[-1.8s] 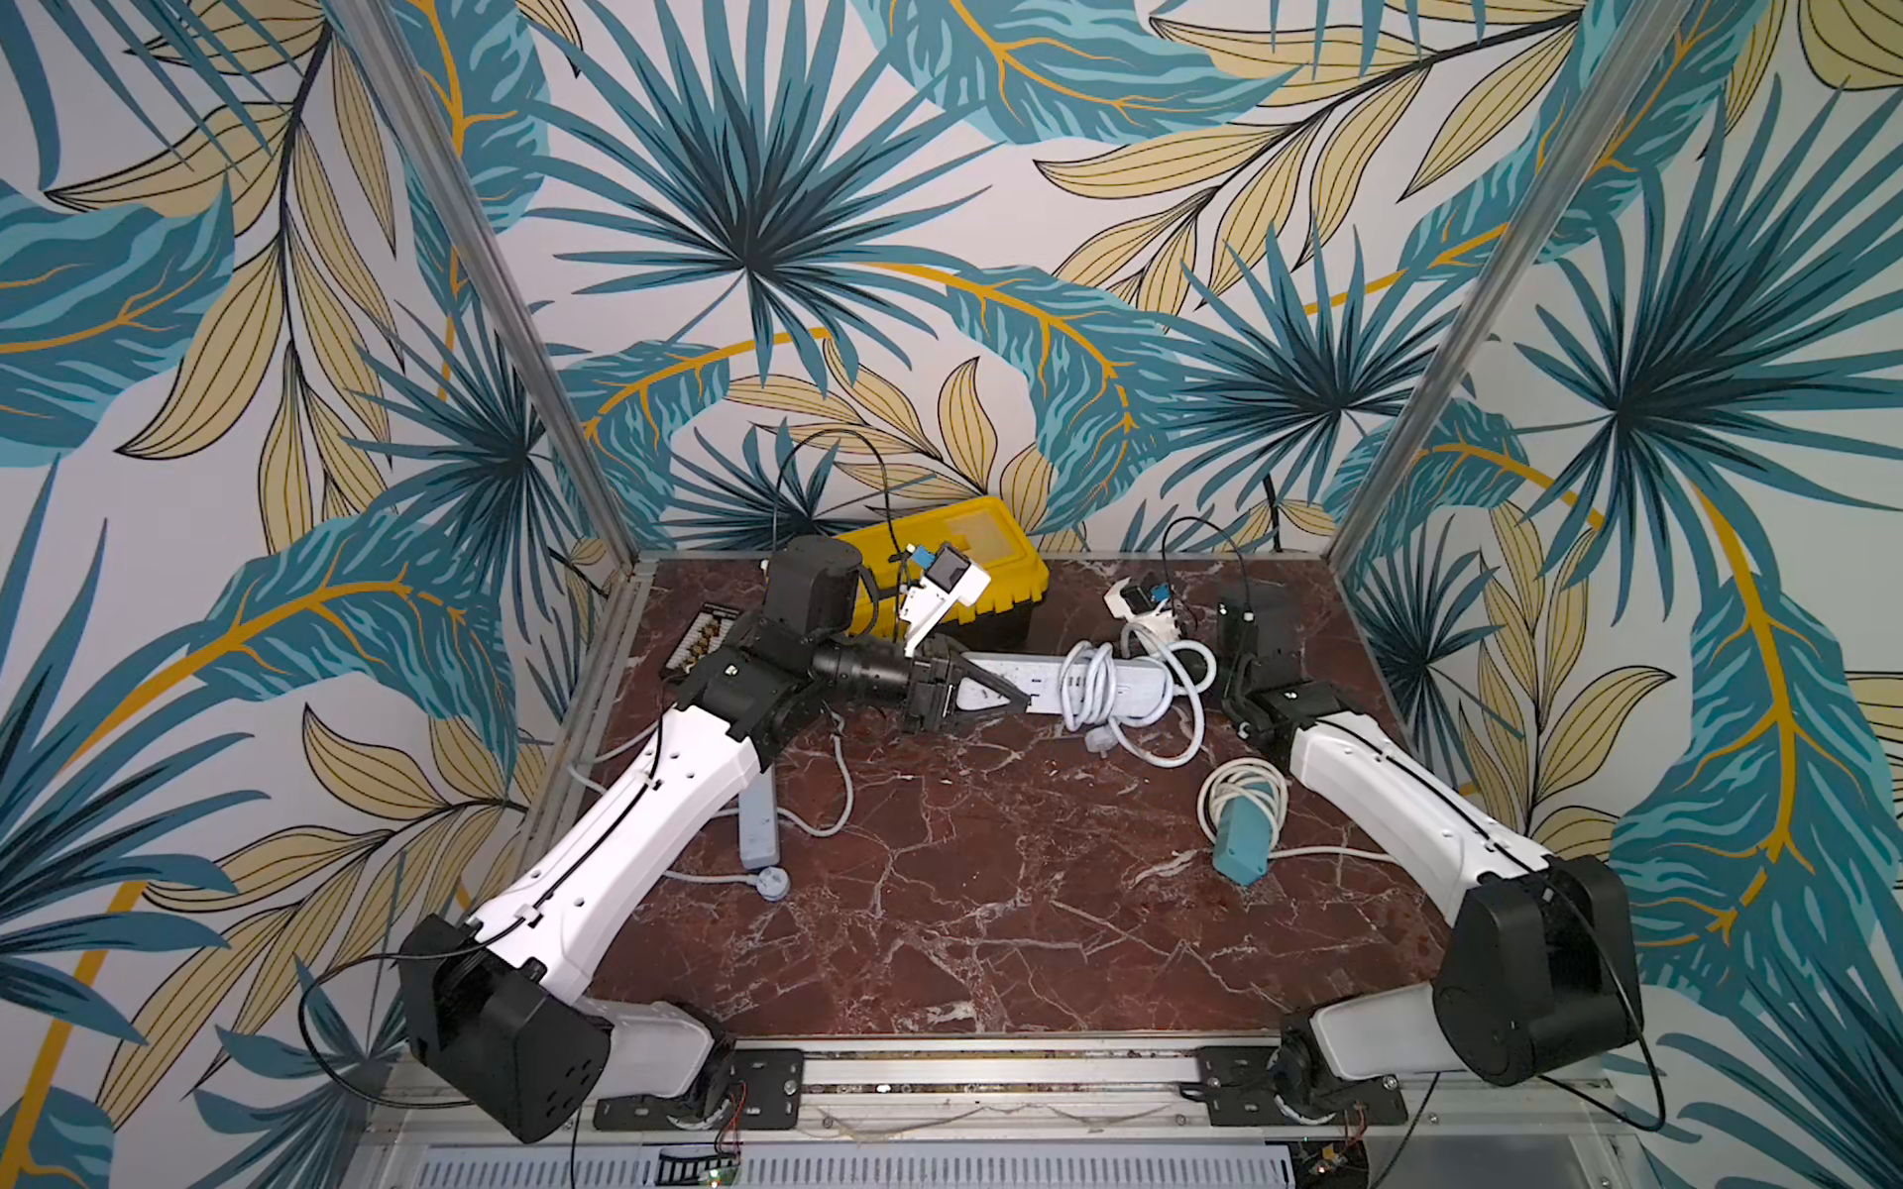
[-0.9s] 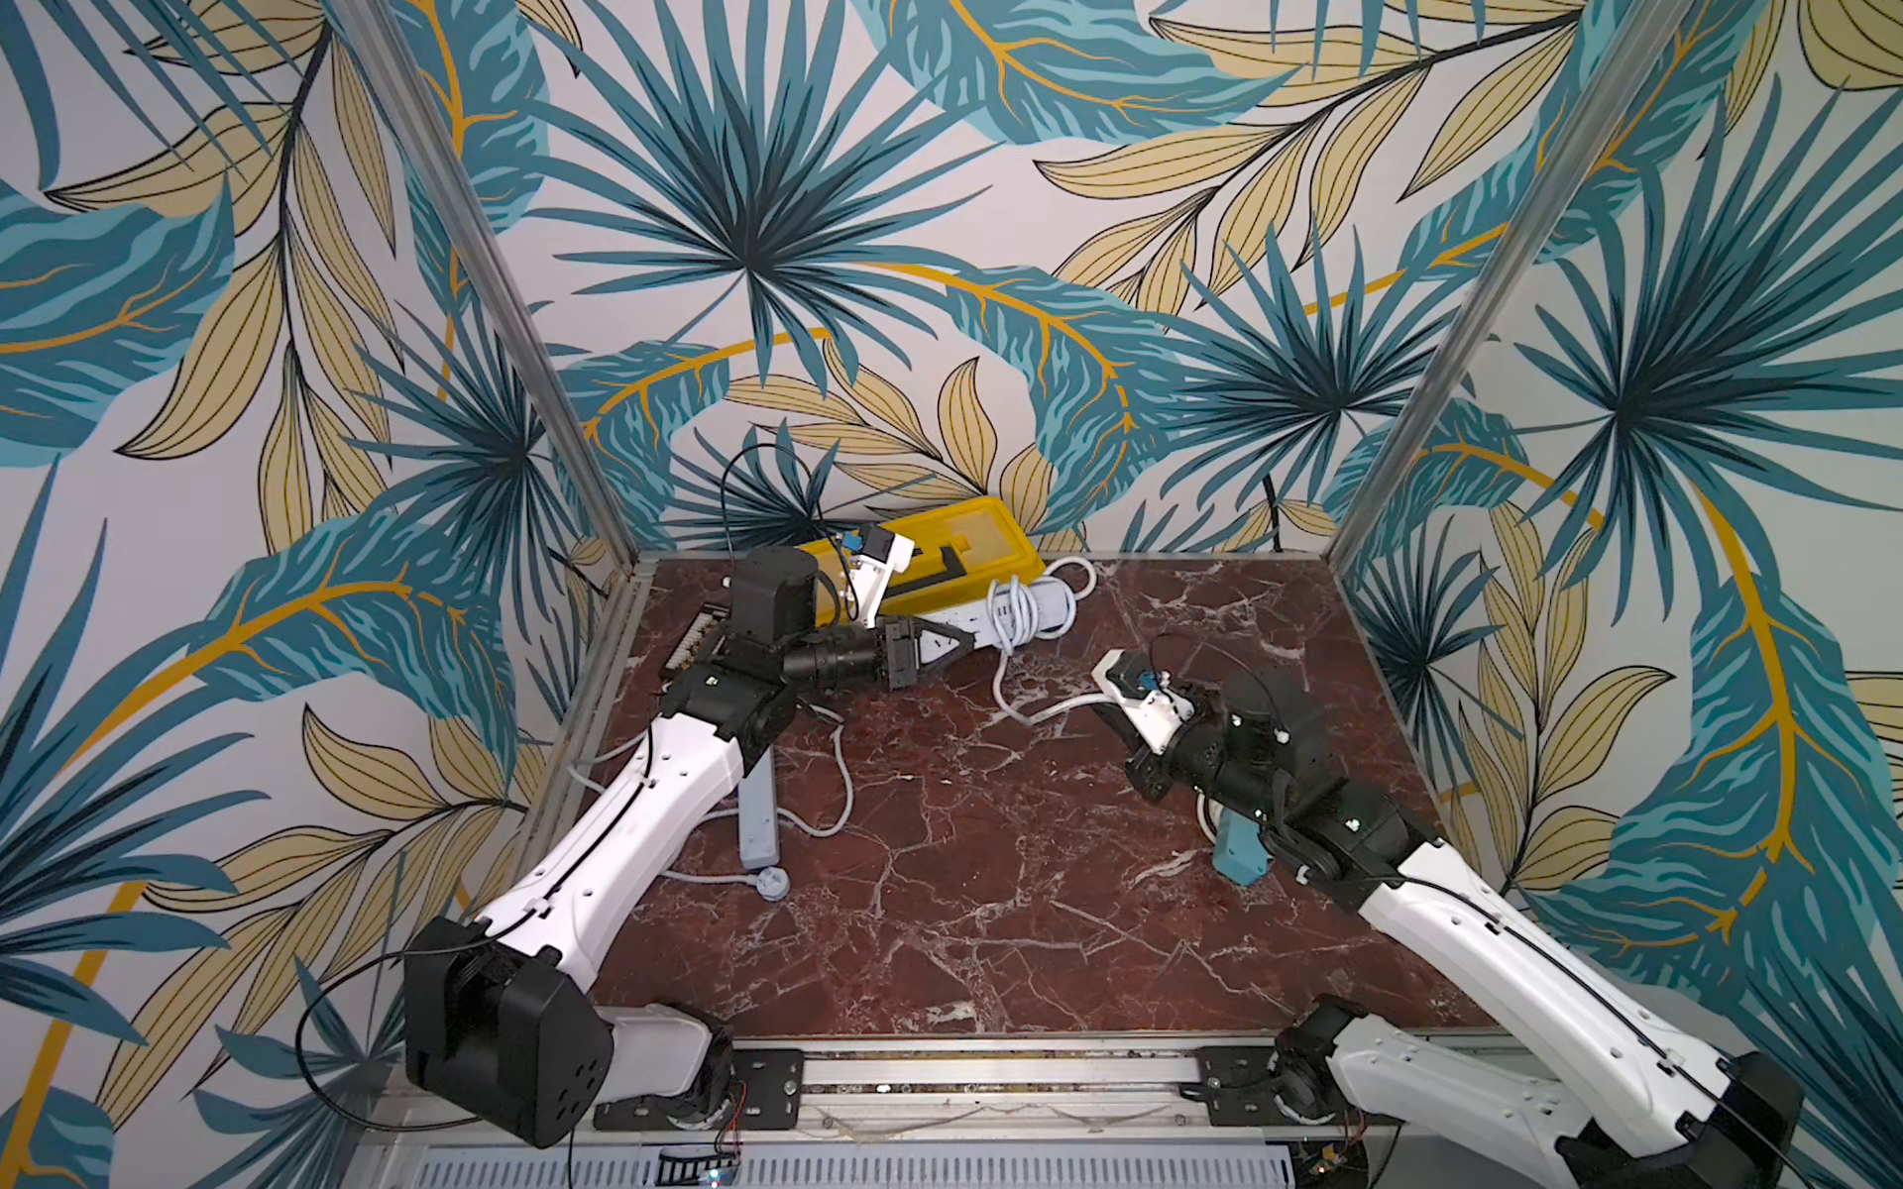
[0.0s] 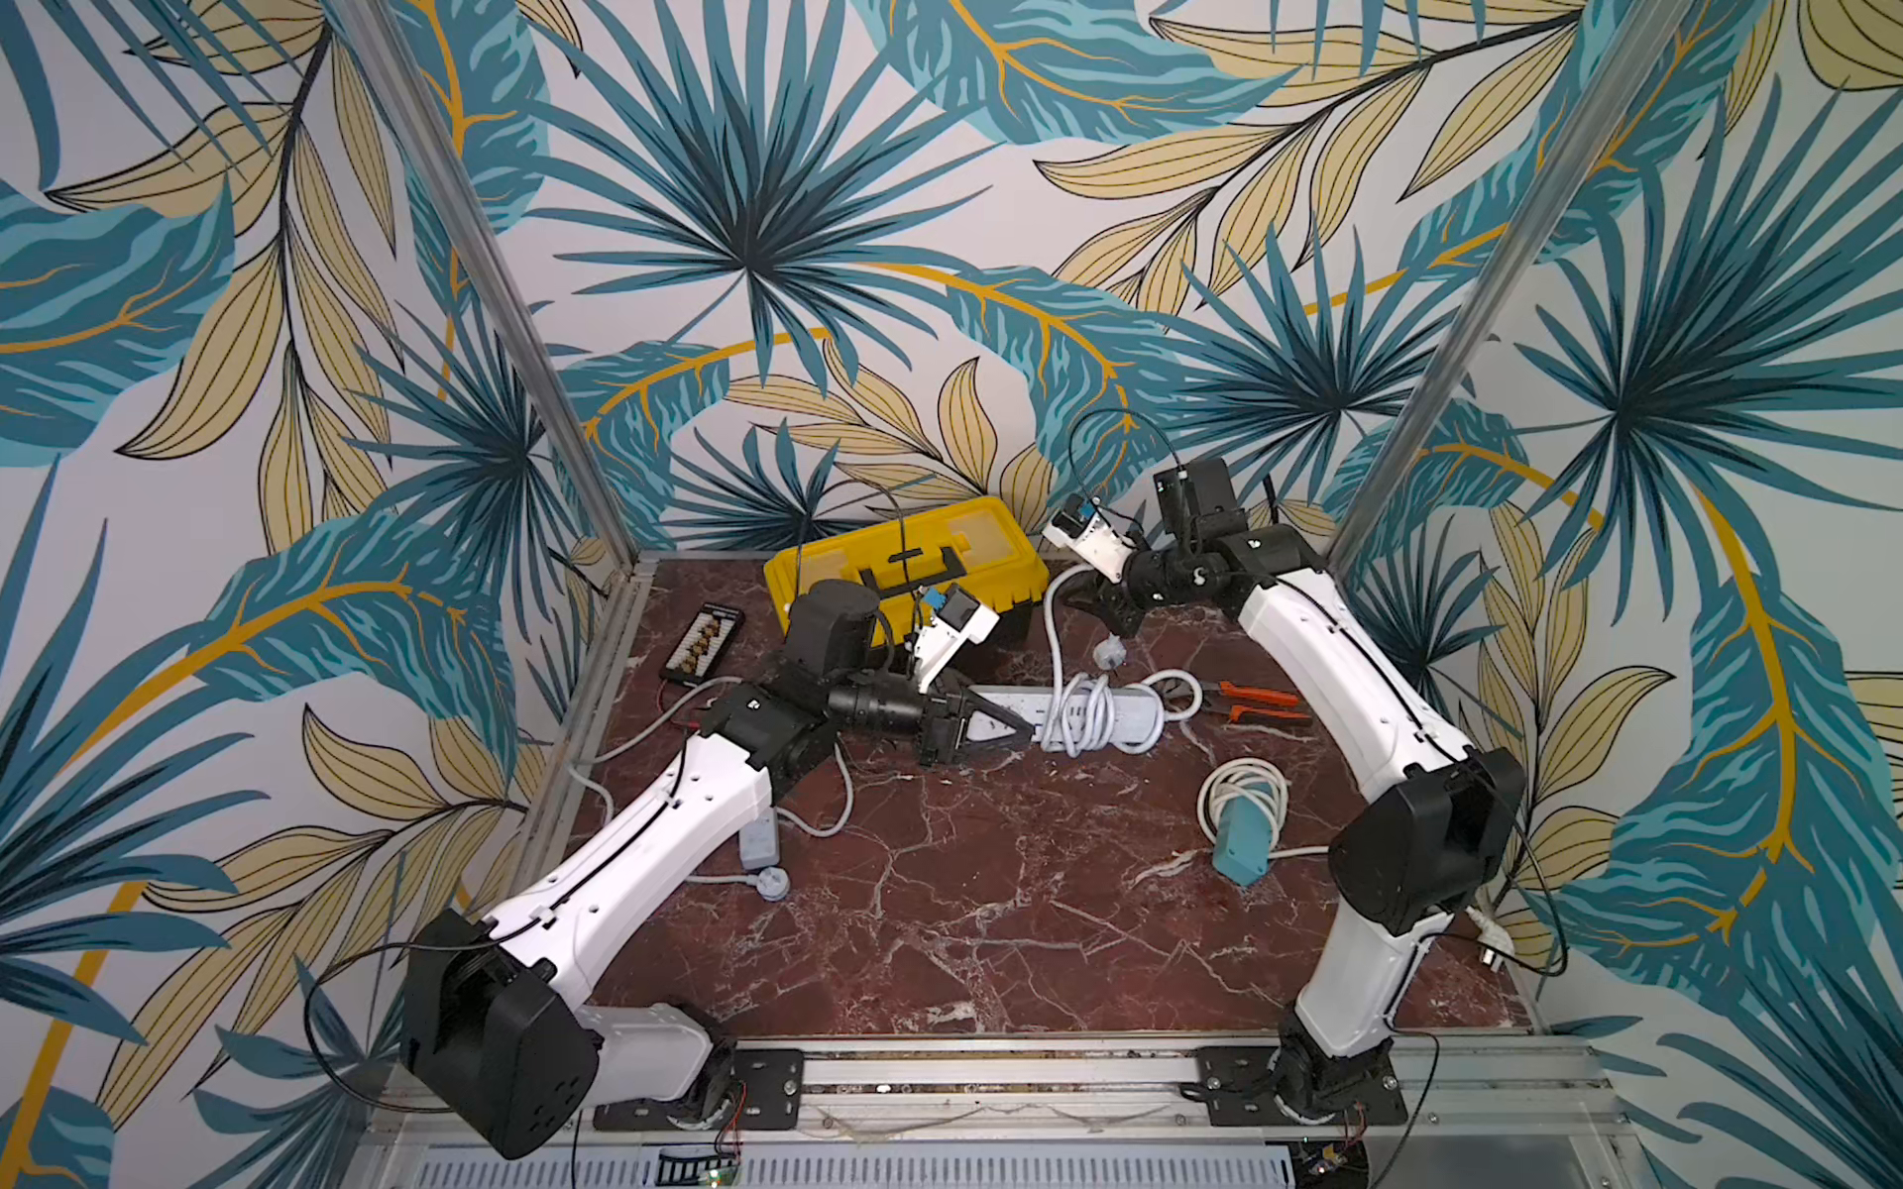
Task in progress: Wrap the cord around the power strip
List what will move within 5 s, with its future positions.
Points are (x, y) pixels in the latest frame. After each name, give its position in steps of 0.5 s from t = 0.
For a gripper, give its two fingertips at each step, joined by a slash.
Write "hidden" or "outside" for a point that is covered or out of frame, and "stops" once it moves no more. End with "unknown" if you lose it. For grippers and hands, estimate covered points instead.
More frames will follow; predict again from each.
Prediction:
grey power strip with cord: (1067, 716) (1061, 639) (1070, 672) (1082, 715) (1100, 767) (1110, 788) (1114, 801) (1117, 810) (1113, 809) (1103, 809) (1096, 807)
robot's left gripper: (1025, 723)/(1032, 734) (1014, 653)/(1021, 660) (972, 614)/(990, 620) (1058, 736)/(1076, 750) (1073, 789)/(1087, 806) (1081, 809)/(1091, 826) (1095, 817)/(1116, 864) (1061, 824)/(1098, 881) (980, 766)/(1030, 803) (968, 761)/(1020, 794) (942, 755)/(994, 784)
robot's right gripper: (1062, 598)/(1065, 592) (1057, 650)/(1061, 647) (1019, 712)/(1023, 710) (1099, 754)/(1105, 757) (1128, 800)/(1143, 812) (1144, 737)/(1178, 771) (1112, 752)/(1139, 772) (1106, 749)/(1134, 762) (1109, 739)/(1156, 752) (1106, 747)/(1154, 758) (1096, 757)/(1146, 766)

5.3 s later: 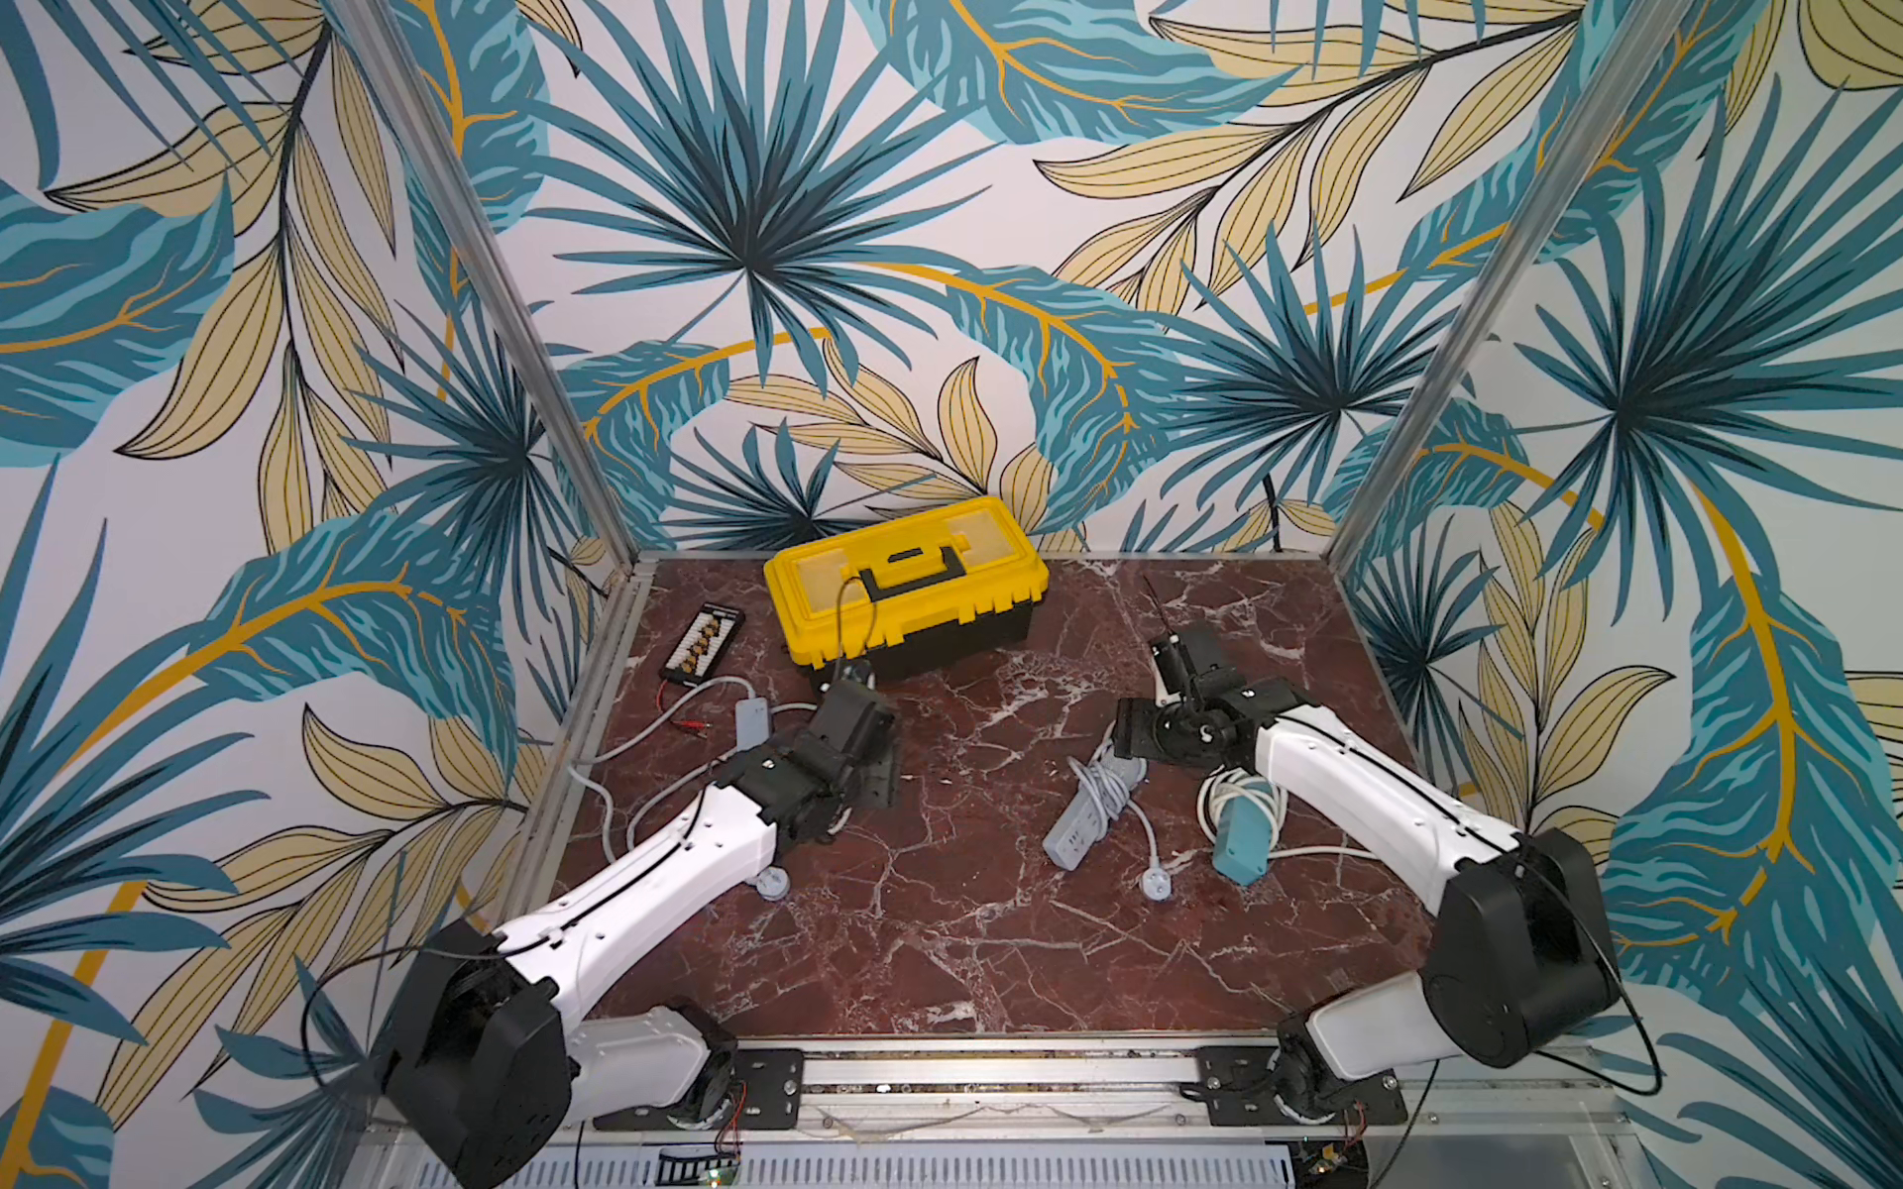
long pale blue-white power strip with cord: (755, 782) (756, 779) (788, 751) (948, 710) (968, 727) (983, 709) (984, 683) (984, 683) (987, 653) (998, 636) (1010, 619)
robot's left gripper: (833, 756)/(890, 764) (725, 810)/(779, 796) (761, 751)/(797, 744) (937, 736)/(970, 753) (954, 734)/(987, 756) (948, 711)/(994, 741) (959, 694)/(985, 703) (999, 710)/(1005, 723) (993, 680)/(1000, 689) (1060, 689)/(1070, 697) (1037, 650)/(1046, 656)
robot's right gripper: (1114, 736)/(1169, 743) (1058, 736)/(1114, 732) (1033, 736)/(1087, 732) (993, 635)/(1036, 645) (973, 634)/(1009, 647) (986, 614)/(1003, 619) (985, 590)/(994, 588) (991, 577)/(994, 576) (1092, 565)/(1109, 566) (955, 573)/(992, 563) (940, 523)/(954, 521)

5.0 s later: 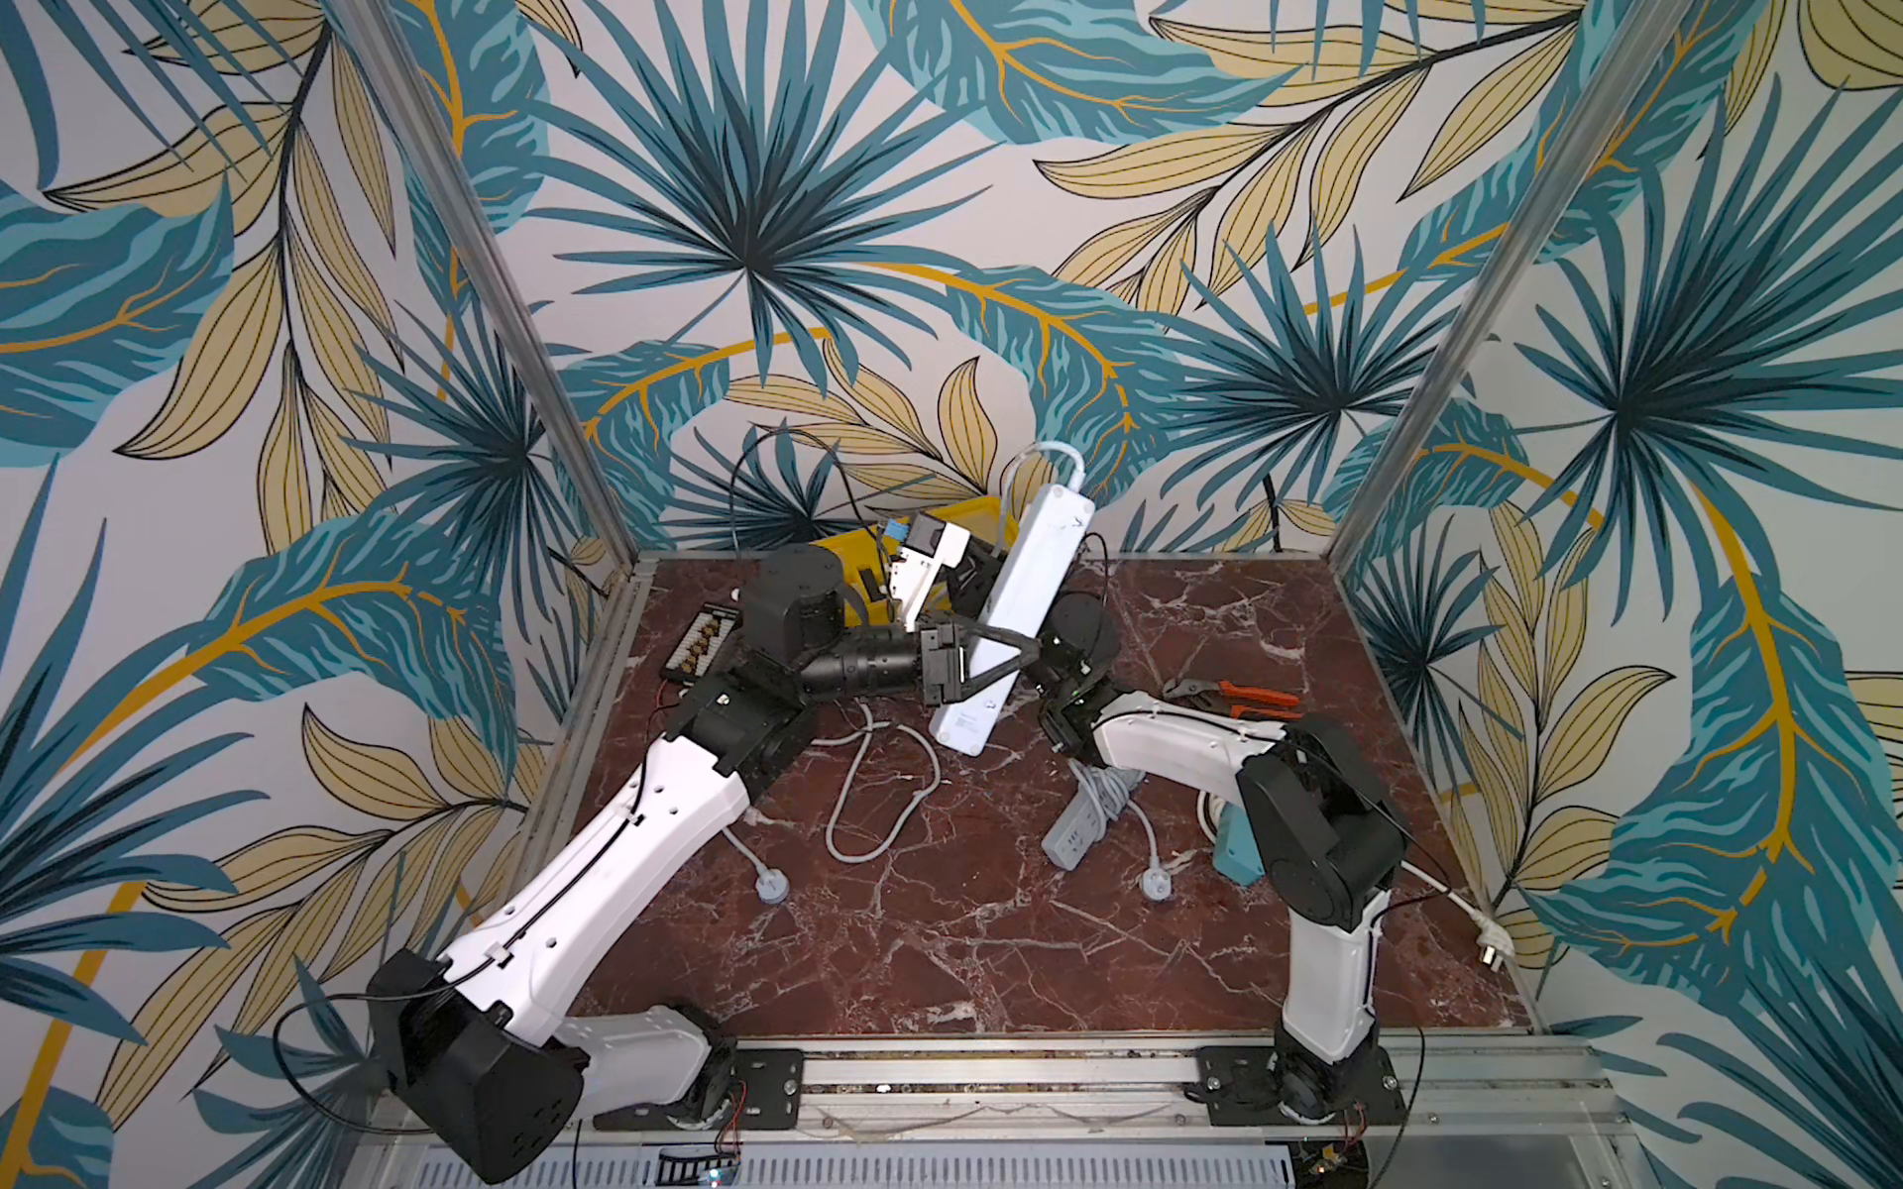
long pale blue-white power strip with cord: (1011, 618) (920, 583) (888, 646) (930, 709) (949, 686) (937, 633) (847, 615) (915, 677) (970, 700) (957, 634) (937, 626)
robot's left gripper: (1028, 644)/(1038, 650) (916, 588)/(932, 596) (863, 670)/(880, 683) (936, 750)/(943, 771) (944, 711)/(953, 730) (935, 653)/(948, 668) (838, 631)/(857, 642) (931, 731)/(942, 751) (971, 723)/(978, 746) (954, 651)/(966, 670) (945, 648)/(960, 659)
robot's right gripper: (941, 532)/(953, 531) (967, 644)/(970, 643) (980, 669)/(982, 664) (996, 537)/(998, 528) (971, 623)/(1003, 601) (947, 658)/(960, 653) (962, 693)/(964, 690) (984, 596)/(985, 592) (972, 604)/(985, 581) (1013, 668)/(1040, 645) (1016, 751)/(1025, 743)

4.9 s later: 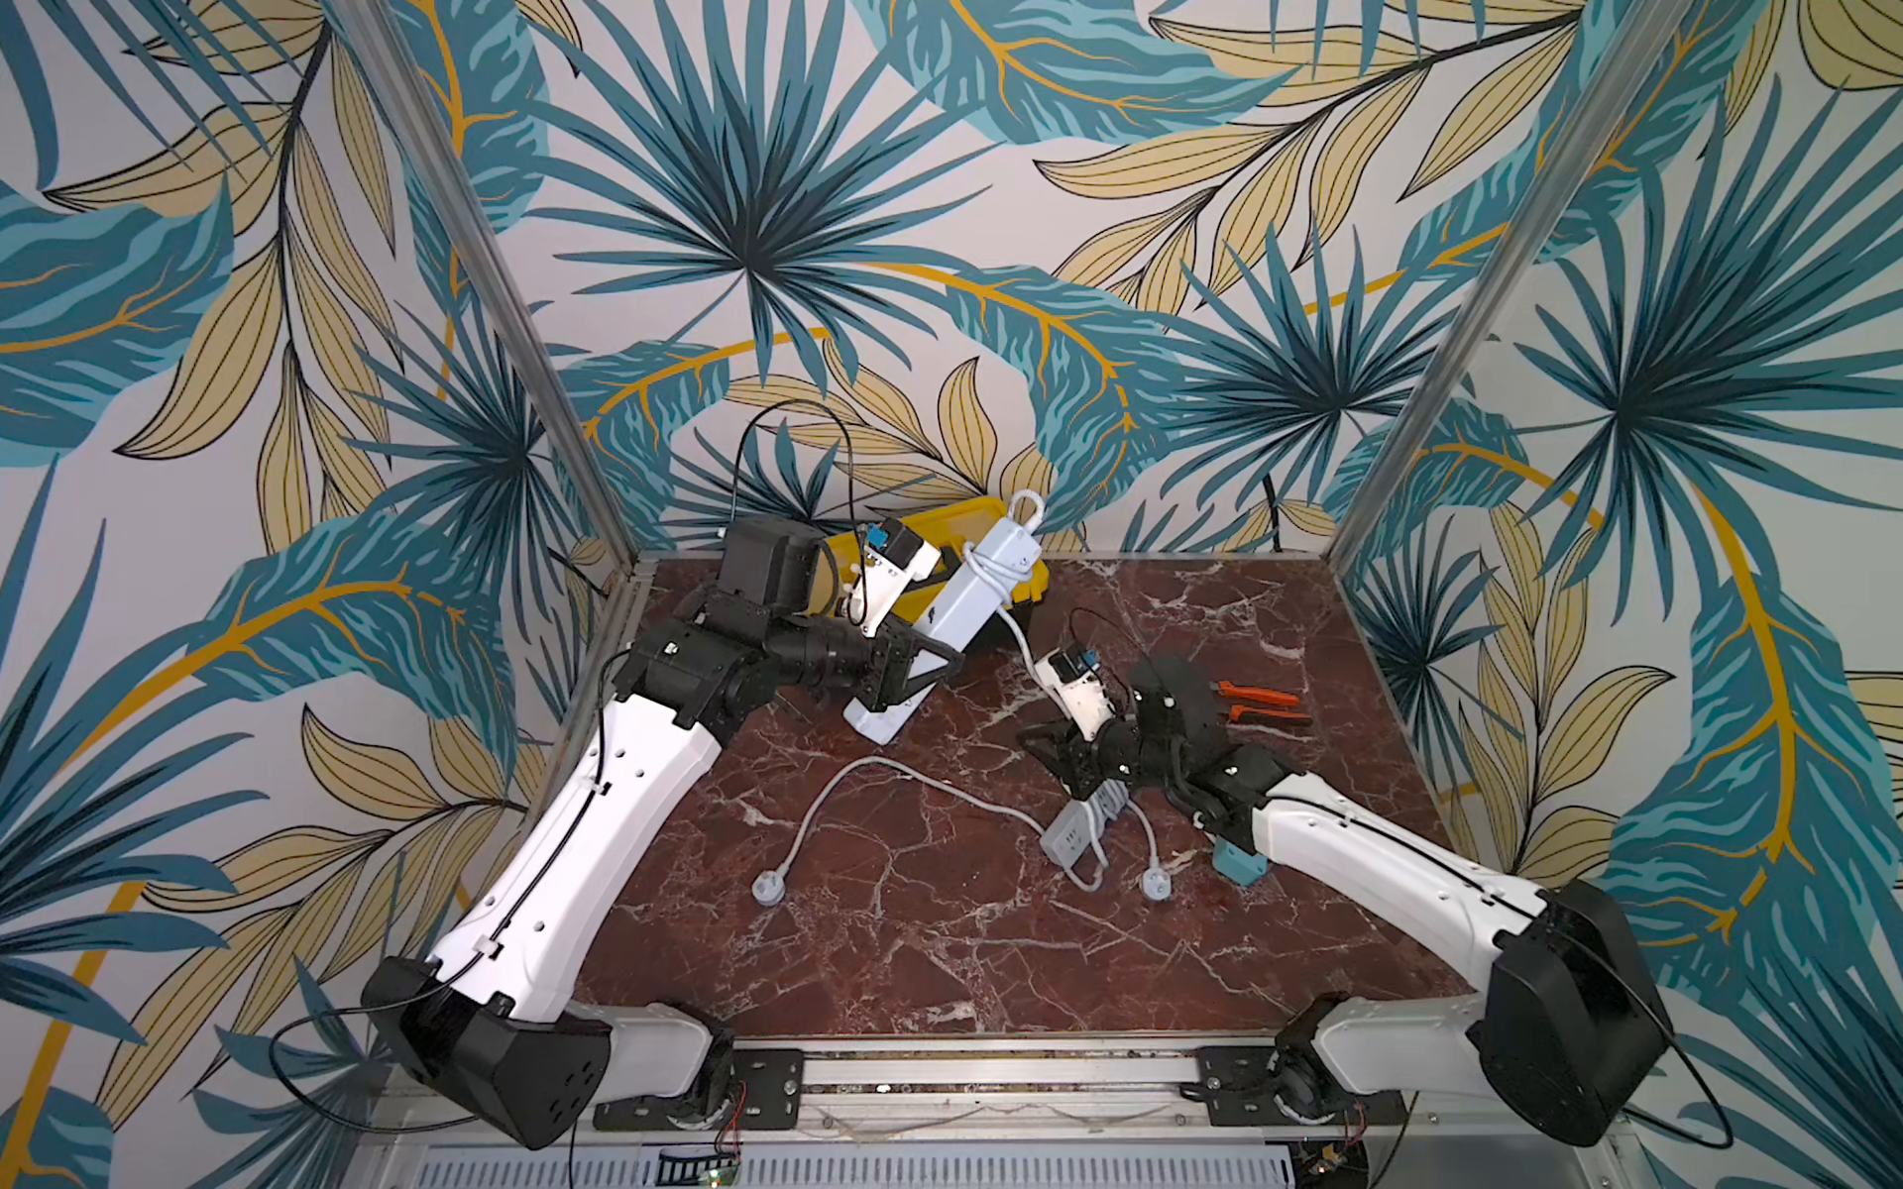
long pale blue-white power strip with cord: (946, 627) (904, 622) (875, 637) (900, 718) (932, 728) (936, 699) (930, 666) (881, 621) (905, 696) (950, 734) (985, 738)
robot's left gripper: (945, 648)/(959, 660) (908, 638)/(925, 646) (868, 657)/(886, 666) (907, 732)/(921, 746) (928, 756)/(940, 767) (933, 729)/(944, 735) (939, 693)/(948, 700) (877, 618)/(893, 620) (902, 713)/(919, 724) (955, 757)/(967, 769) (984, 783)/(988, 796)
robot's right gripper: (1018, 742)/(1027, 733) (938, 772)/(947, 766) (956, 747)/(963, 733) (986, 626)/(989, 611) (989, 643)/(991, 623) (1032, 643)/(1055, 598) (1051, 660)/(1062, 645) (1006, 718)/(1008, 713) (1020, 639)/(1021, 635) (1017, 609)/(1017, 604) (1049, 610)/(1058, 577)

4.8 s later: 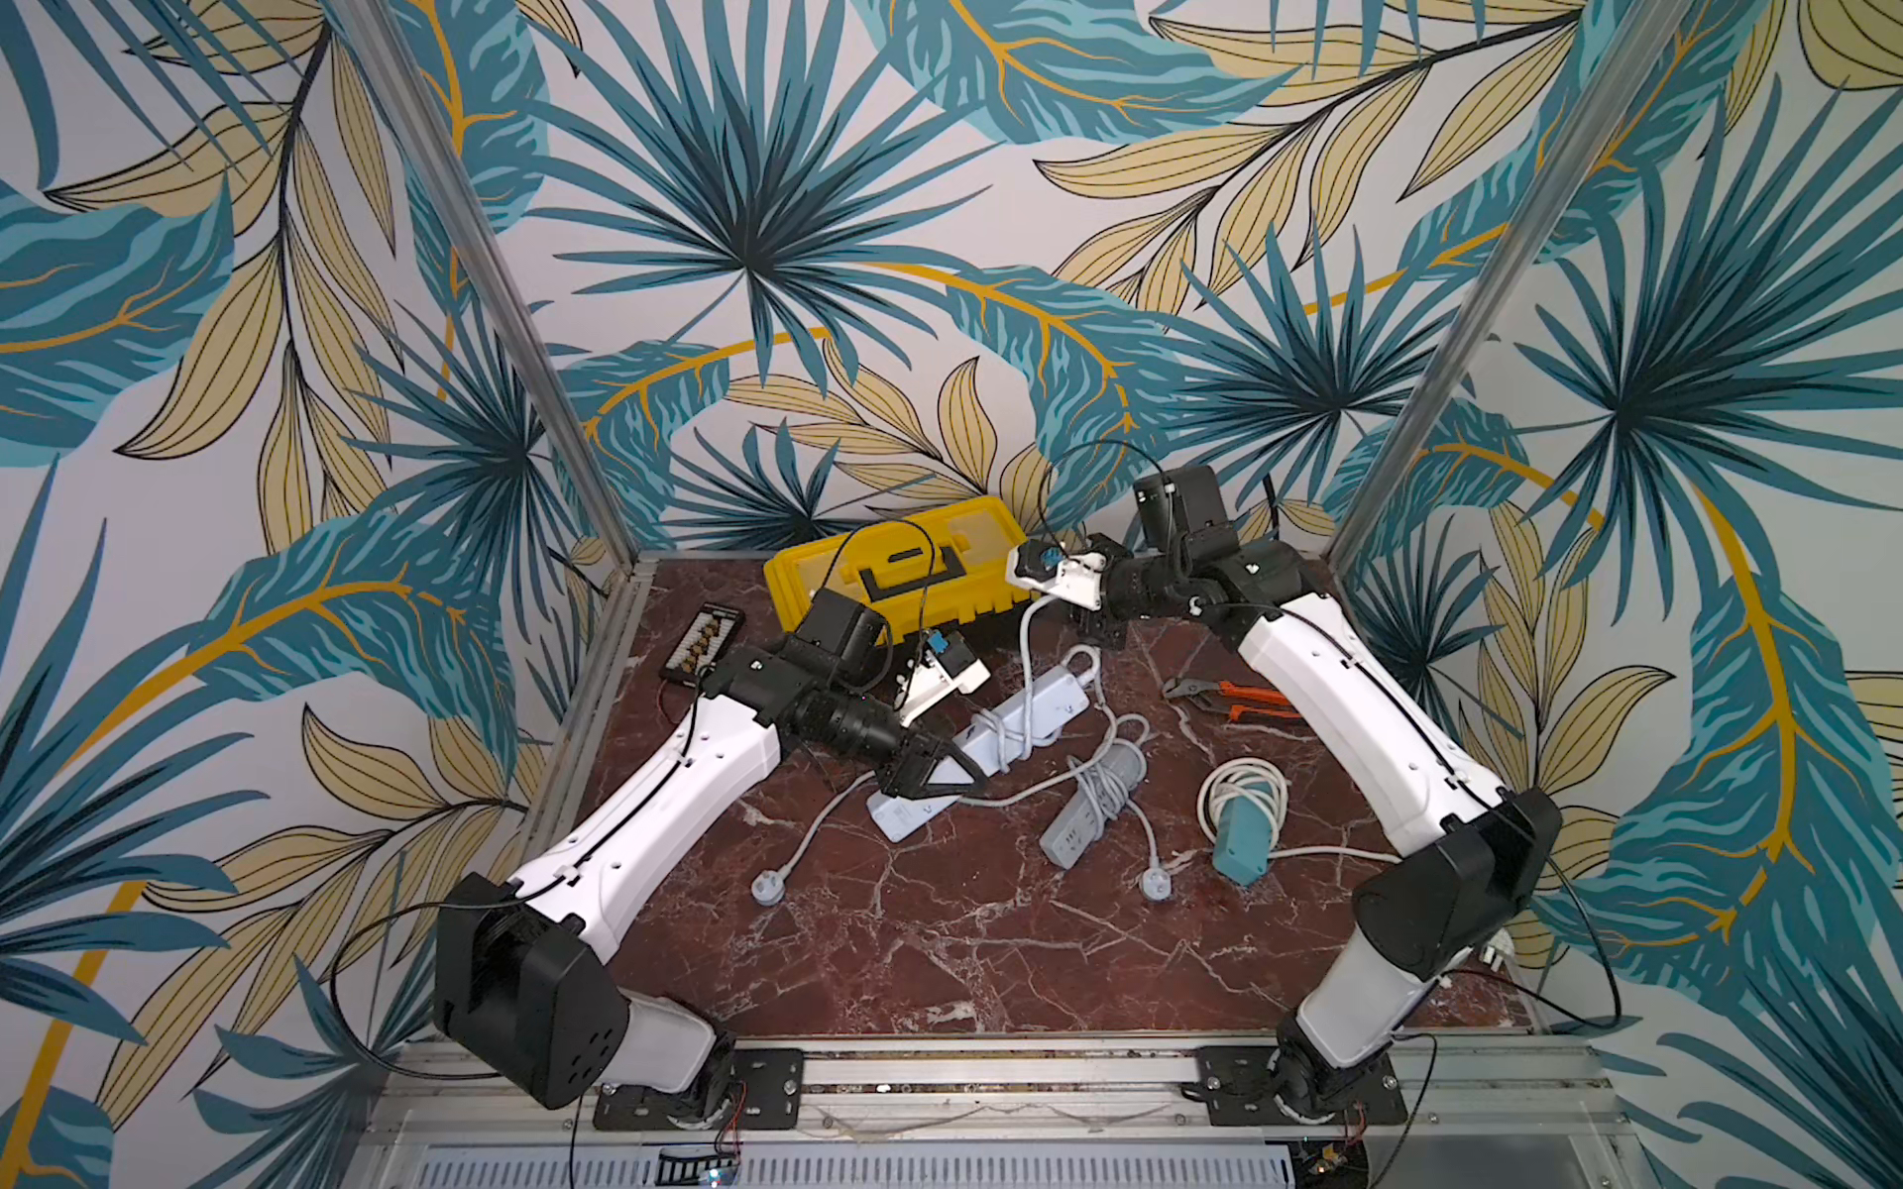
long pale blue-white power strip with cord: (981, 749) (993, 716) (980, 625) (935, 567) (854, 548) (865, 596) (923, 679) (939, 708) (926, 672) (953, 715) (971, 697)
robot's left gripper: (981, 775)/(988, 788) (994, 743)/(995, 759) (996, 670)/(1005, 683) (934, 569)/(949, 573) (857, 549)/(875, 551) (809, 572)/(830, 576) (905, 692)/(918, 710) (923, 715)/(932, 738) (922, 684)/(935, 702) (940, 731)/(950, 752) (927, 726)/(938, 746)
robot's right gripper: (1030, 613)/(1033, 589) (1026, 629)/(1046, 599) (1002, 602)/(1033, 599) (953, 680)/(966, 680) (996, 681)/(999, 680) (1003, 687)/(1005, 683) (1029, 610)/(1030, 604) (1010, 582)/(1011, 577) (1038, 571)/(1040, 566) (1031, 548)/(1033, 544) (1045, 552)/(1047, 549)

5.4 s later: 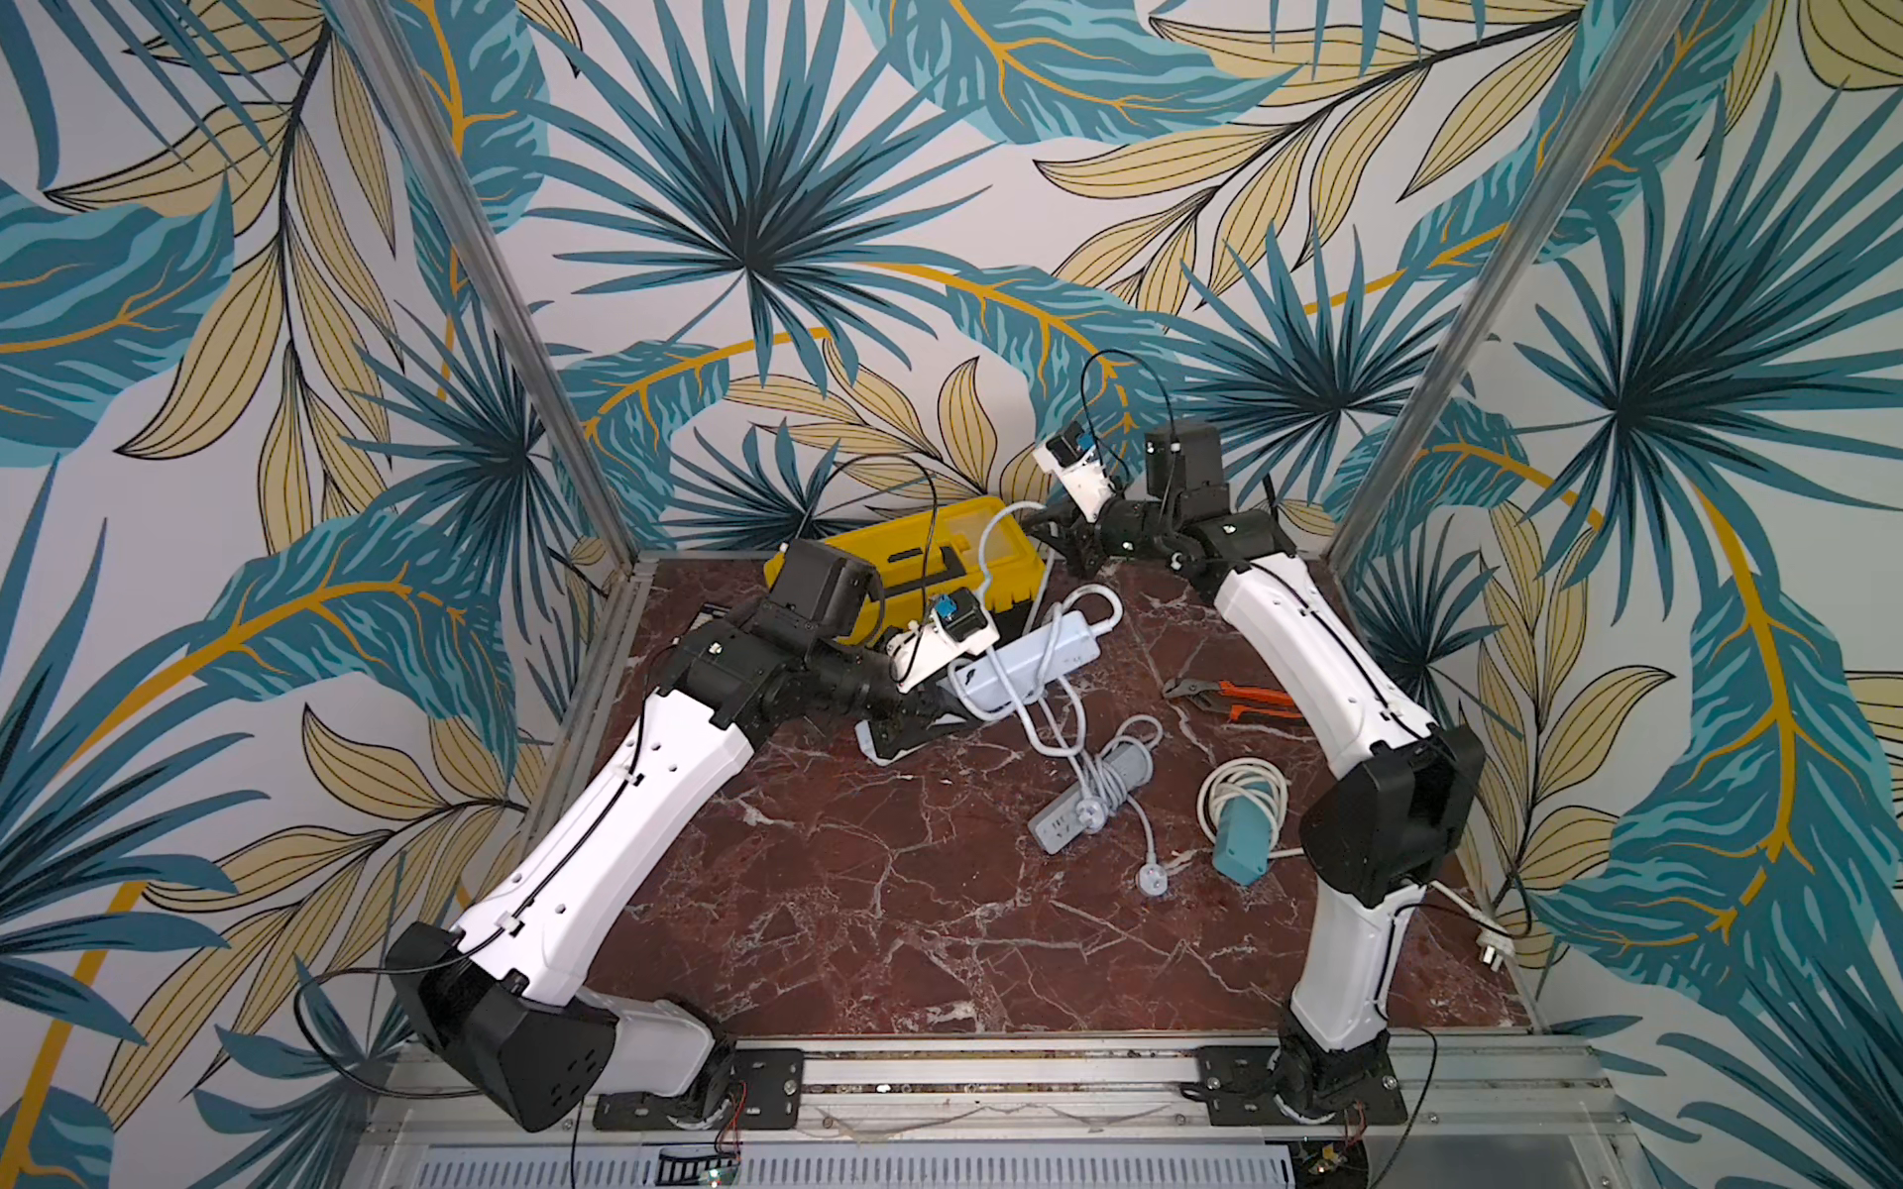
long pale blue-white power strip with cord: (984, 684) (954, 538) (881, 525) (853, 588) (926, 687) (963, 737) (947, 726) (943, 727) (962, 715) (986, 652) (984, 586)
robot's left gripper: (971, 698)/(979, 720) (964, 552)/(980, 569) (843, 533)/(864, 542) (858, 629)/(877, 640) (952, 800)/(961, 820) (953, 738)/(962, 759) (939, 745)/(951, 764) (909, 730)/(924, 747) (941, 750)/(954, 766) (987, 656)/(997, 673) (979, 592)/(995, 603)
robot's right gripper: (1024, 525)/(1026, 522) (979, 630)/(981, 629) (1004, 660)/(1007, 658) (1024, 668)/(1027, 663) (1020, 588)/(1022, 584) (993, 623)/(995, 620) (1053, 528)/(1056, 525) (1068, 518)/(1071, 514) (1055, 522)/(1057, 518) (1016, 539)/(1040, 518) (988, 631)/(1019, 618)

